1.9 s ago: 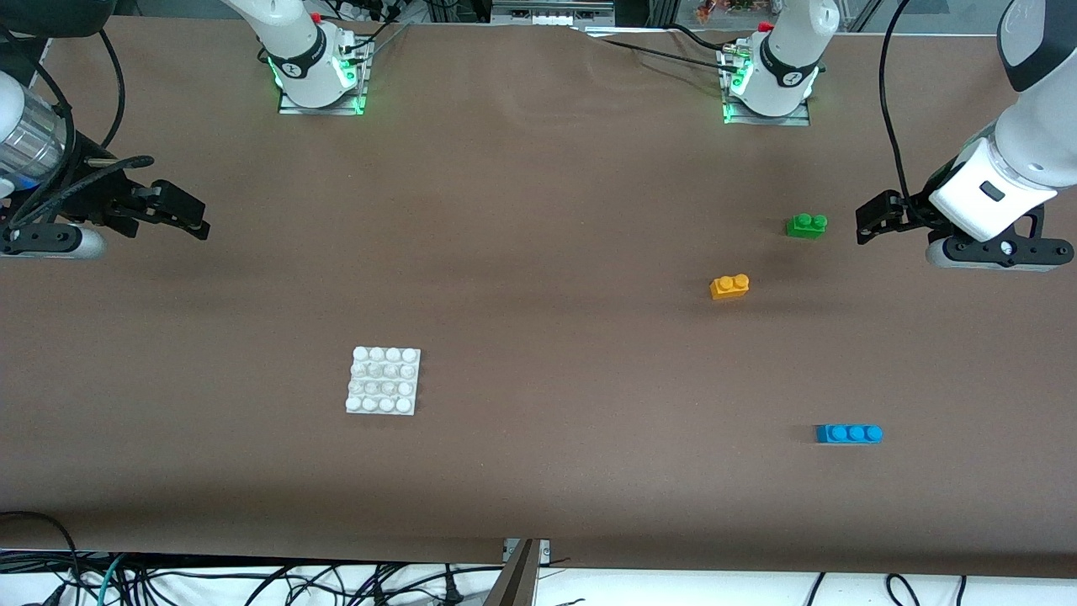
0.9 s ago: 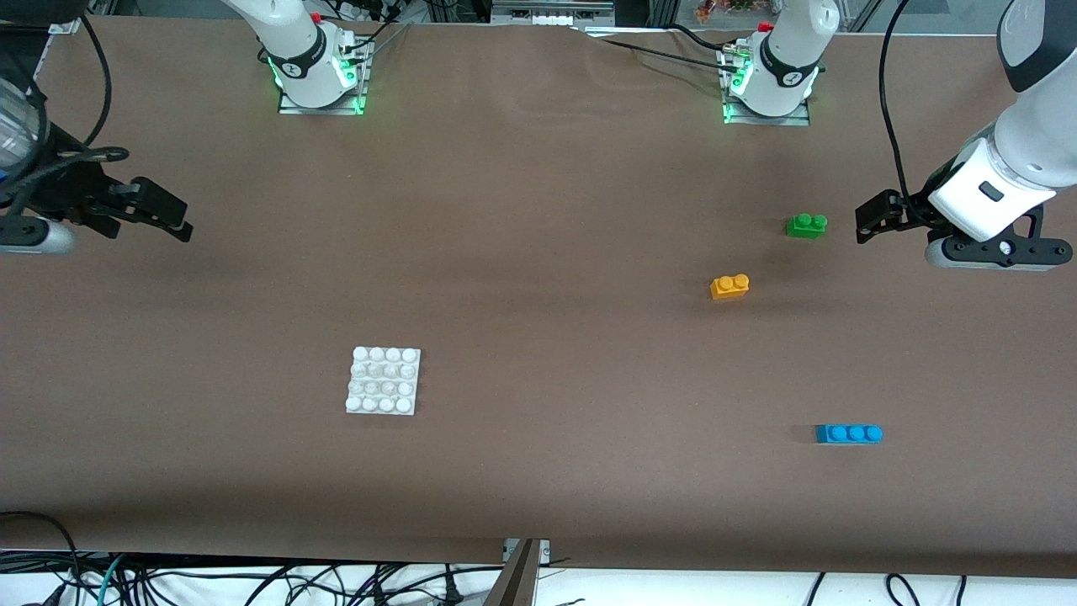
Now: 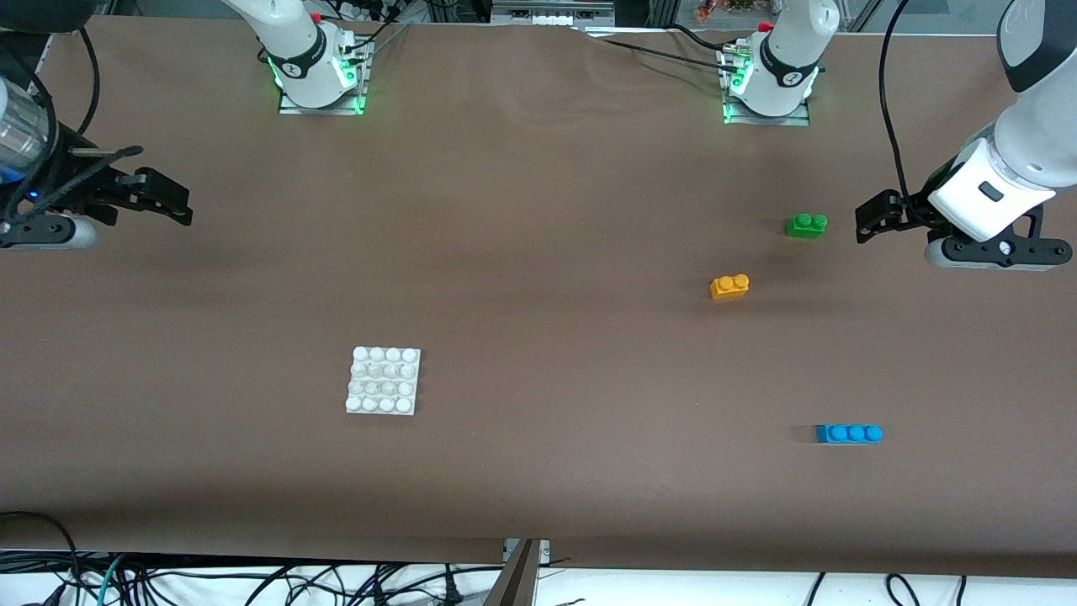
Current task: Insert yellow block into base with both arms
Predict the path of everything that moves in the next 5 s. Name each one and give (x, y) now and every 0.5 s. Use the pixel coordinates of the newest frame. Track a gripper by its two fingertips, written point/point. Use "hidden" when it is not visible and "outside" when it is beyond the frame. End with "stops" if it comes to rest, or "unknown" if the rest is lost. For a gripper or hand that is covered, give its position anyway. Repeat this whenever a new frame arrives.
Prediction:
white studded base plate: (384, 380) (384, 380) (384, 380) (384, 380) (384, 380) (384, 380) (384, 380) (384, 380) (384, 380) (398, 378) (433, 372)
robot's right gripper: (118, 218)/(186, 218) (138, 222)/(204, 221) (142, 222)/(208, 220) (204, 283)/(262, 281) (304, 348)/(354, 350) (324, 378)/(369, 384) (330, 382)/(372, 391) (335, 379)/(375, 387) (342, 381)/(377, 388) (358, 380)/(387, 386) (399, 371)/(429, 379)

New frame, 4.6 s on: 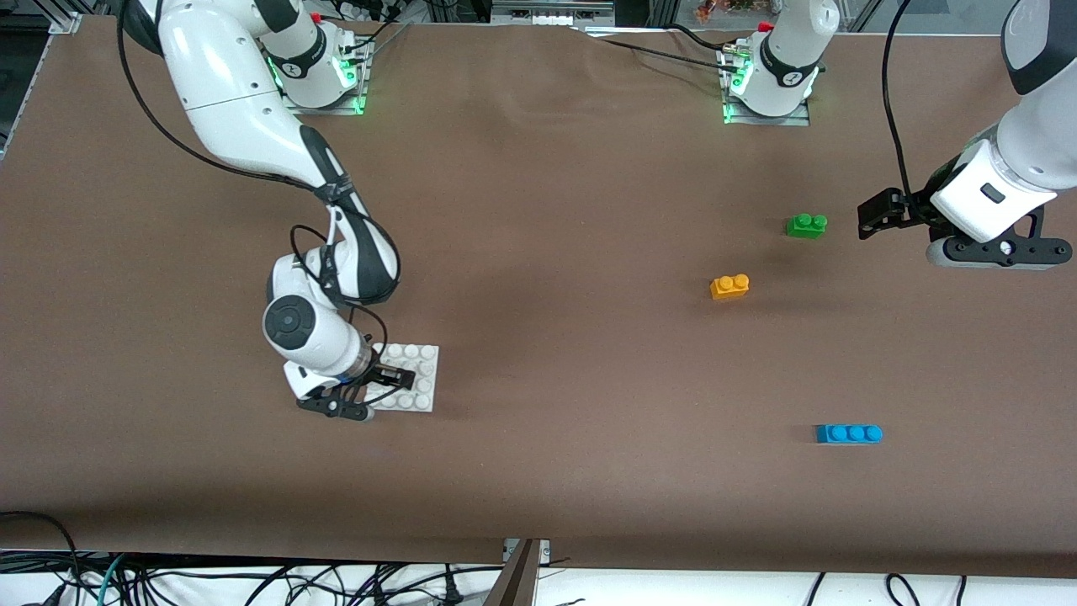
white studded base plate: (402, 377) (443, 370) (491, 357) (535, 342) (576, 324) (601, 314) stops
robot's left gripper: (863, 232)/(928, 234) (863, 232)/(928, 234) (863, 232)/(928, 234) (858, 235)/(921, 237) (832, 247)/(891, 249) (780, 269)/(830, 273) (741, 282)/(786, 287) (713, 283)/(756, 286) (711, 284)/(754, 286) (712, 284)/(753, 286) (718, 286)/(745, 287)
robot's right gripper: (367, 379)/(397, 385) (410, 370)/(439, 378) (458, 360)/(487, 368) (507, 340)/(536, 345) (546, 323)/(576, 327) (575, 313)/(605, 317) (576, 315)/(608, 320) (542, 328)/(584, 337) (358, 323)/(413, 328) (206, 258)/(266, 260) (156, 203)/(217, 205)

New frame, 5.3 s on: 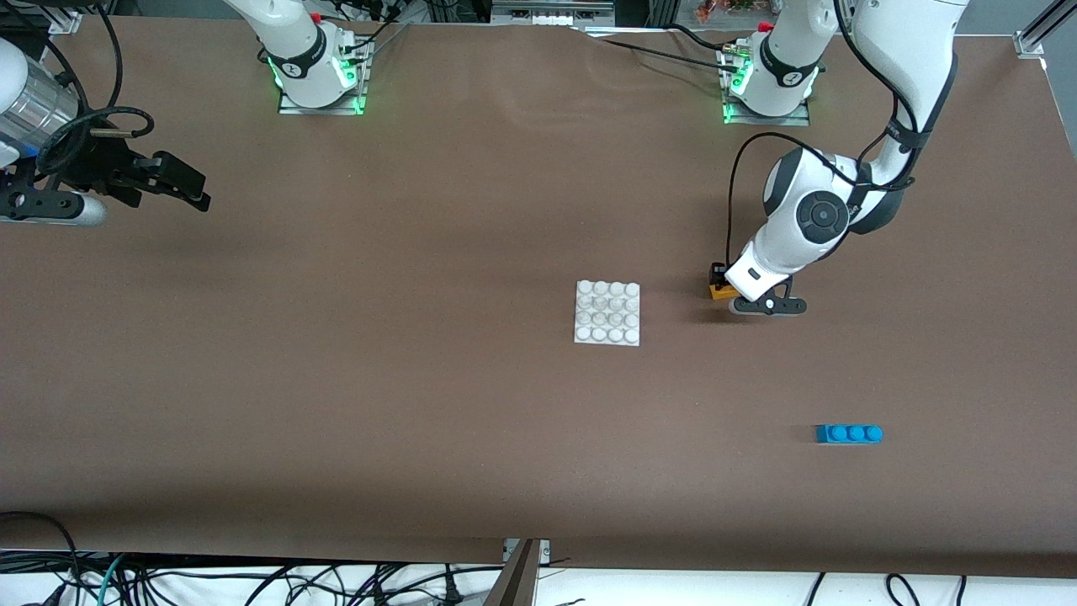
yellow block: (729, 286) (737, 283) hidden hidden hidden hidden hidden hidden hidden (609, 301) (609, 301)
robot's left gripper: (718, 285)/(745, 286) (724, 280)/(756, 282) (629, 283)/(661, 289) (604, 296)/(633, 303) (602, 299)/(631, 306) (595, 297)/(623, 303) (594, 296)/(622, 303) (595, 296)/(623, 303) (589, 294)/(627, 303) (613, 289)/(662, 296) (767, 274)/(829, 271)
robot's right gripper: (141, 201)/(204, 205) (128, 202)/(193, 207) stops

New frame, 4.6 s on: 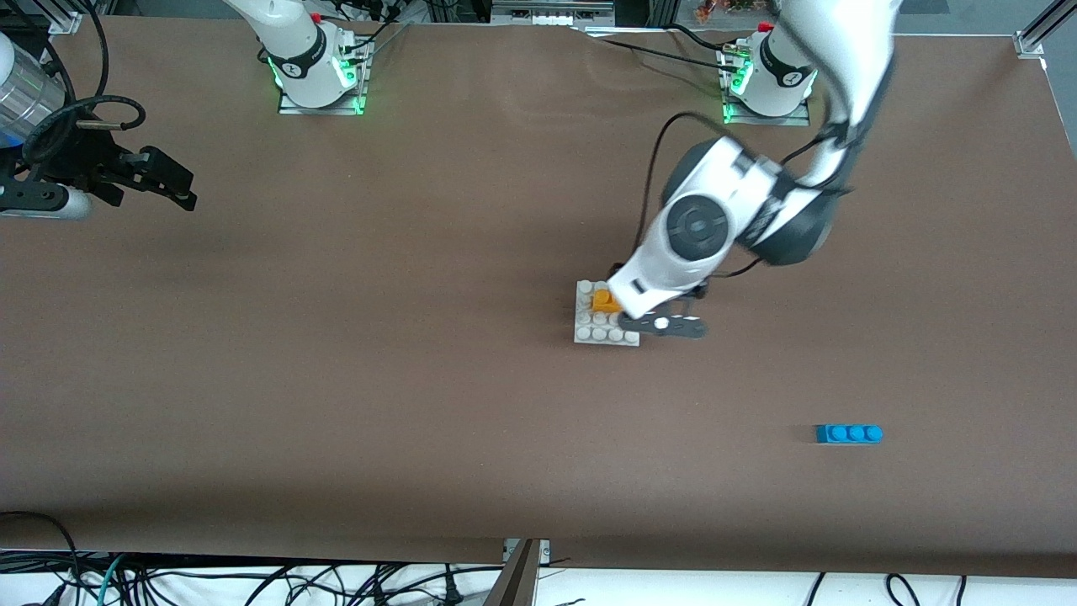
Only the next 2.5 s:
robot's left gripper: (626, 286)/(676, 292) (786, 276)/(849, 273) (870, 255)/(933, 258) (880, 220)/(947, 222) (875, 220)/(941, 221) unknown

